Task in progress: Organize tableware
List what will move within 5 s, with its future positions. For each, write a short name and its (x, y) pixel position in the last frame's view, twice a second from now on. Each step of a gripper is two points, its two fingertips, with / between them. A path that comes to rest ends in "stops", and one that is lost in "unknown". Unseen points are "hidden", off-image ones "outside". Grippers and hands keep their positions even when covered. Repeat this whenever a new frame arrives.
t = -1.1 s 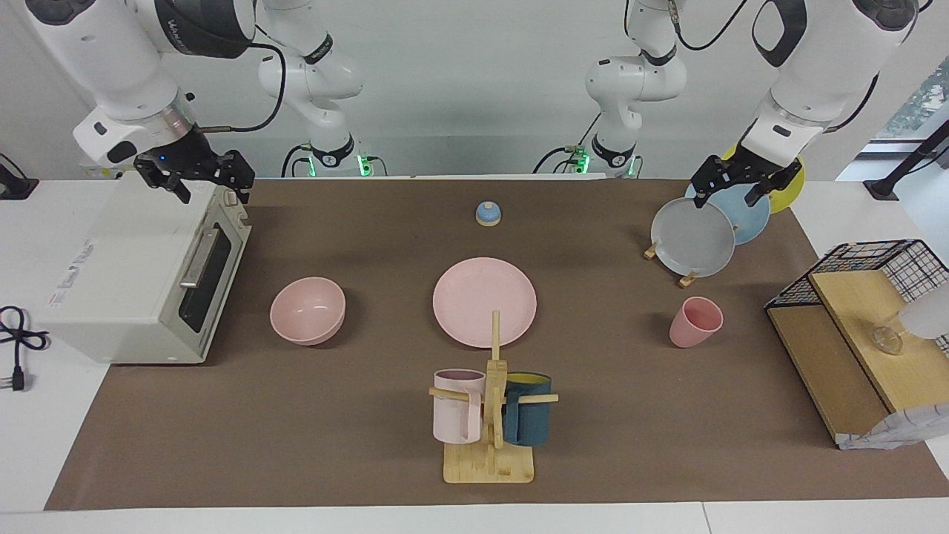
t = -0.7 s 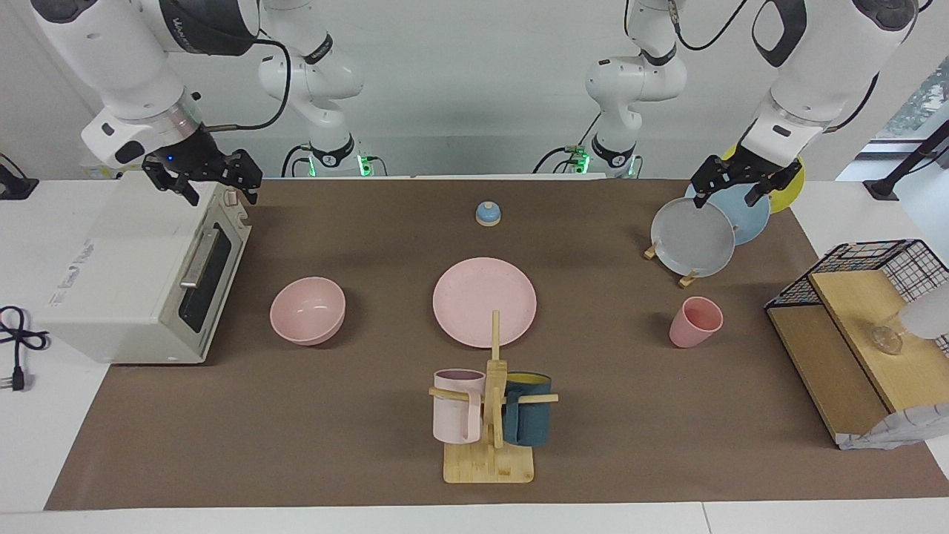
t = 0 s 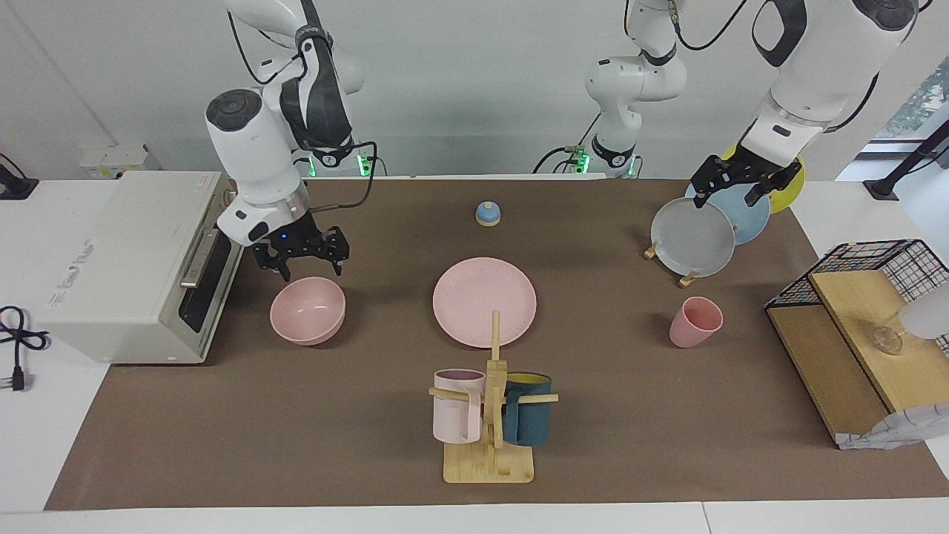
pink bowl: (307, 310) (307, 310) (307, 310) (311, 307) (416, 279) (480, 276) (486, 284) stops
pink handleless cup: (695, 322) (695, 322) (695, 322) (695, 322) (695, 322) (695, 322) (695, 322) (695, 322) (700, 323) (658, 282) (563, 250)
robot's left gripper: (700, 205)/(748, 203) (700, 205)/(748, 203) (699, 204)/(747, 202) (700, 204)/(748, 202) (697, 225)/(744, 223) (670, 306)/(712, 301) (667, 320)/(708, 313) (663, 326)/(697, 319) (683, 326)/(685, 326) (666, 285)/(668, 285) (534, 245)/(536, 244)
robot's right gripper: (289, 278)/(336, 272) (330, 305)/(372, 299) (339, 312)/(362, 308) (346, 303)/(348, 302) (458, 265)/(460, 265) (513, 283)/(515, 283) (515, 286)/(517, 286) (508, 289)/(519, 289) (437, 275)/(485, 276) (252, 219)/(308, 223) (224, 217)/(279, 219)

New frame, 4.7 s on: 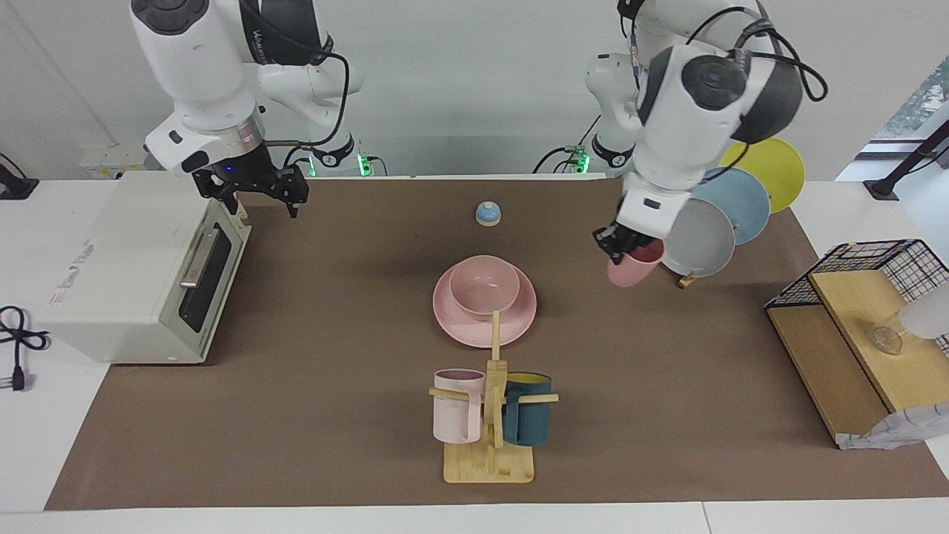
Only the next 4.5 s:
pink handleless cup: (635, 261) (532, 248) (503, 280) (495, 288) (491, 287) stops
robot's left gripper: (621, 264)/(623, 263) (510, 254)/(512, 254) (483, 284)/(485, 284) (477, 296)/(479, 295) (474, 299)/(477, 297) (467, 297)/(502, 282) (571, 240)/(614, 224) (696, 205)/(744, 197) (700, 203)/(747, 196) (693, 199)/(740, 194)
robot's right gripper: (236, 211)/(292, 214) (230, 217)/(284, 218) (226, 216)/(280, 217) (214, 215)/(268, 217) (211, 215)/(265, 217) (206, 207)/(260, 209) (182, 205)/(233, 209) (188, 208)/(239, 211) (191, 206)/(242, 209) (194, 206)/(247, 207)

